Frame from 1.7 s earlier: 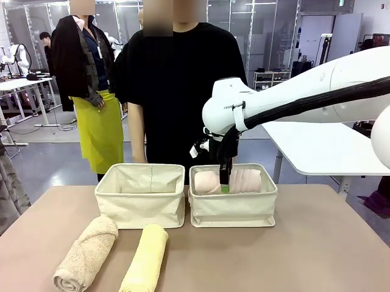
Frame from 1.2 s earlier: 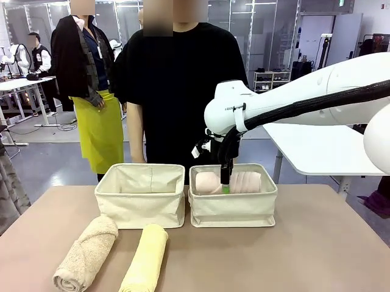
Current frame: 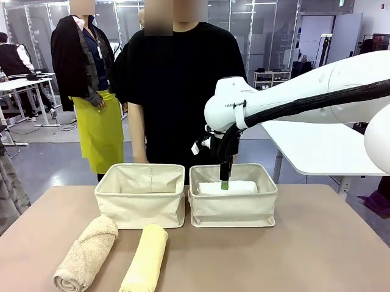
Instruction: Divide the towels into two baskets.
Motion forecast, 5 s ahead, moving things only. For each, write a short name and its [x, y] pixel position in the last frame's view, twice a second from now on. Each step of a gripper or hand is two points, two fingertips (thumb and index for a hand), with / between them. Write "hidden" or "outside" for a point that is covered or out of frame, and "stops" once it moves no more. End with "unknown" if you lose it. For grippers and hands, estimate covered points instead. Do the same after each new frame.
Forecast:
hand on the left: [148, 175]/[144, 184] [148, 175]/[144, 184] [148, 175]/[144, 184] [148, 175]/[144, 184] [148, 175]/[144, 184] [148, 175]/[144, 184] [149, 175]/[144, 184] [151, 175]/[146, 184] [154, 175]/[150, 184] [160, 174]/[156, 183] [164, 174]/[160, 183]
hand on the right: [222, 175]/[225, 183] [222, 175]/[225, 183] [222, 175]/[225, 183] [222, 175]/[225, 183] [221, 175]/[225, 183] [221, 175]/[225, 183] [221, 174]/[224, 182] [221, 165]/[225, 175] [230, 139]/[229, 148] [231, 147]/[233, 158] [233, 150]/[237, 163]
robot's right gripper: [229, 174]/[225, 186] [229, 174]/[225, 186] [231, 156]/[223, 163] [279, 161]/[269, 155] [342, 179]/[338, 157] outside outside stops

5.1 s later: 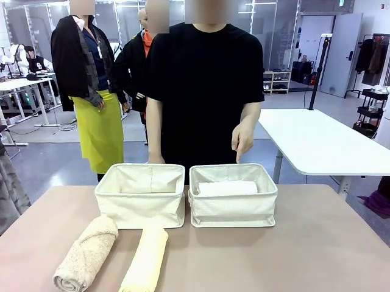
beige rolled towel: [87, 255] [87, 255] [87, 255] [87, 255] [87, 255] [87, 255] [87, 255] [87, 255] [87, 256] [87, 254] [86, 240]
hand on the left: [165, 174]/[160, 183] [154, 172]/[150, 181] [146, 173]/[142, 182] stops
hand on the right: [234, 150]/[238, 163] [229, 149]/[235, 162] [227, 150]/[233, 162] stops
robot's left gripper: outside outside [18, 187]/outside [39, 202]/[10, 204] [66, 212]/[38, 211] [87, 223]/[59, 221] [98, 234]/[70, 232] [103, 245]/[75, 243] [103, 254]/[81, 252] [100, 252]/[91, 252] [106, 232]/[91, 231]

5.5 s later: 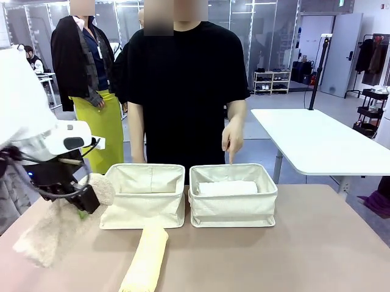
pale pink rolled towel: [227, 190] [227, 190] [227, 190] [227, 190] [227, 191] [227, 191] [228, 193] [228, 198] hidden hidden hidden
beige rolled towel: [64, 221] [64, 223] [93, 200] [178, 164] [206, 159] [223, 169] [224, 173] [226, 179] [228, 184] stops
hand on the right: [224, 150]/[231, 164] [223, 150]/[230, 164] [224, 150]/[230, 164] [224, 148]/[231, 163] [223, 148]/[230, 163] outside outside outside outside [224, 174]/[228, 183] [225, 174]/[229, 183]
robot's left gripper: [86, 217]/[72, 211] [86, 220]/[71, 215] [115, 202]/[106, 192] [187, 169]/[185, 159] [212, 164]/[210, 154] [229, 173]/[226, 164] [228, 176]/[226, 166] [230, 181]/[226, 166] [233, 180]/[228, 163] [237, 165]/[233, 146] [218, 148]/[211, 130]

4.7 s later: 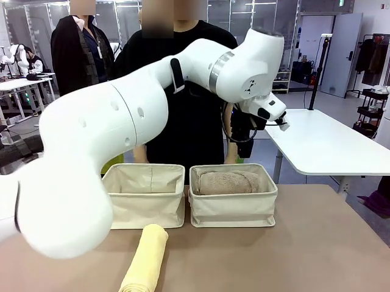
hand on the left: [148, 174]/[144, 183] [151, 175]/[146, 184] [151, 175]/[147, 184] [149, 175]/[145, 184] [150, 175]/[145, 184] [154, 175]/[149, 184] [159, 175]/[155, 184] [162, 174]/[157, 183] [159, 174]/[155, 183] [157, 173]/[153, 182] [151, 167]/[146, 177]
hand on the right: [224, 174]/[228, 183] [226, 174]/[230, 183] [225, 174]/[228, 183] [224, 174]/[228, 183] [224, 174]/[228, 183] [228, 174]/[232, 183] [235, 175]/[239, 184] [238, 175]/[241, 184] [233, 175]/[237, 184] [230, 175]/[234, 184] [229, 175]/[233, 184]
robot's left gripper: [238, 160]/[233, 141] [197, 142]/[187, 123] [146, 158]/[132, 135] [117, 160]/[96, 144] [112, 168]/[89, 158] [113, 171]/[91, 162] [114, 170]/[91, 161] [87, 145]/[67, 152] outside outside outside

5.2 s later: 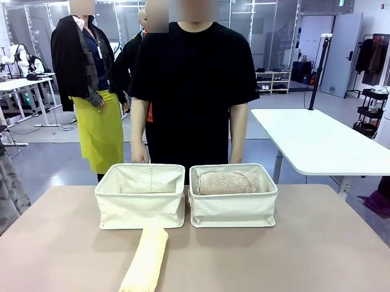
hand on the left: [147, 163]/[143, 174] [149, 147]/[147, 158] [152, 154]/[148, 170] [150, 155]/[144, 169] [150, 153]/[146, 166] [146, 153]/[143, 166] [144, 154]/[140, 166] [144, 155]/[141, 170] stops
hand on the right: [229, 175]/[232, 184] [232, 175]/[235, 184] [247, 174]/[250, 183] [243, 175]/[246, 184] [236, 175]/[240, 184] [229, 175]/[232, 184] [222, 174]/[225, 183] stops
robot's left gripper: outside outside outside outside outside [56, 191]/[51, 214] [118, 214]/[97, 222] [123, 217]/[101, 223] [135, 219]/[111, 225] [155, 237]/[125, 240] [159, 249]/[129, 251]

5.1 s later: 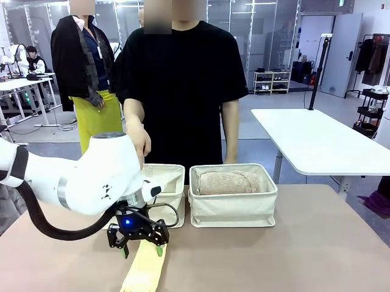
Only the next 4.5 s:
yellow rolled towel: [146, 265] [149, 266] [150, 267] [149, 265] [135, 245] [118, 228] [103, 211] [105, 189] [116, 174] [128, 165]
robot's left gripper: [160, 251]/[129, 253] [165, 260]/[134, 261] [165, 264]/[142, 264] [161, 263]/[148, 263] [153, 242]/[138, 241] [140, 230]/[128, 225] [111, 217]/[109, 207] [112, 213]/[110, 203] [122, 172]/[125, 164] [133, 169]/[135, 163]

